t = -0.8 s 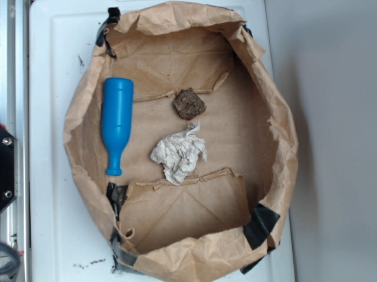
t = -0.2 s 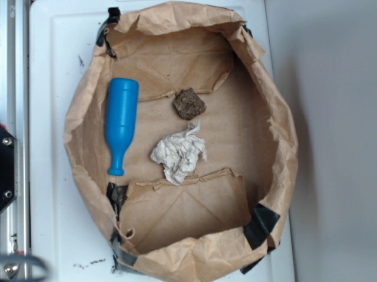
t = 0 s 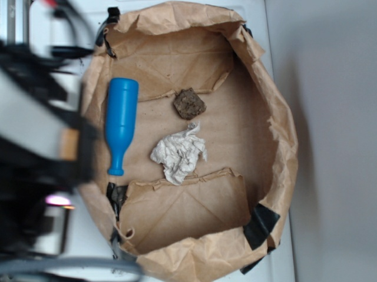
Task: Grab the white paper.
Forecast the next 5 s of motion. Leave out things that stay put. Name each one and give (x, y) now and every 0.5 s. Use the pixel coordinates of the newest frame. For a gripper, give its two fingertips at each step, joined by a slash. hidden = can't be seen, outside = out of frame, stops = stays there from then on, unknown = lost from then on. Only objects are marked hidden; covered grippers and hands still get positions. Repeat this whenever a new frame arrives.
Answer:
crumpled white paper: (180, 154) hidden hidden hidden hidden hidden hidden (164, 154) (158, 158) (150, 155) (149, 154)
black robot gripper: (66, 91)/(54, 228) (168, 94)/(161, 185) (187, 112)/(179, 180) (186, 123)/(177, 178) (176, 120)/(177, 167) (152, 108)/(179, 150) (161, 109)/(186, 148) (175, 116)/(192, 154) (180, 137)/(191, 166) (178, 129)/(193, 151) (161, 103)/(183, 137)

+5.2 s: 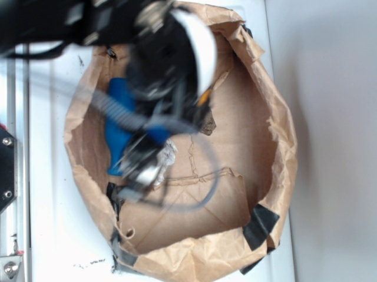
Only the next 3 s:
crumpled white paper: (149, 154) (149, 154) (149, 154) (149, 154) (149, 154) (146, 154) (140, 155)
blue plastic bottle: (121, 120) (121, 120) (121, 120) (120, 120) (117, 120) (113, 120) (113, 120)
black robot gripper: (144, 91)/(168, 135) (127, 103)/(156, 159) (127, 106)/(153, 159) (131, 113)/(154, 162) (133, 121)/(154, 166) (124, 131)/(145, 171) (109, 135)/(130, 173)

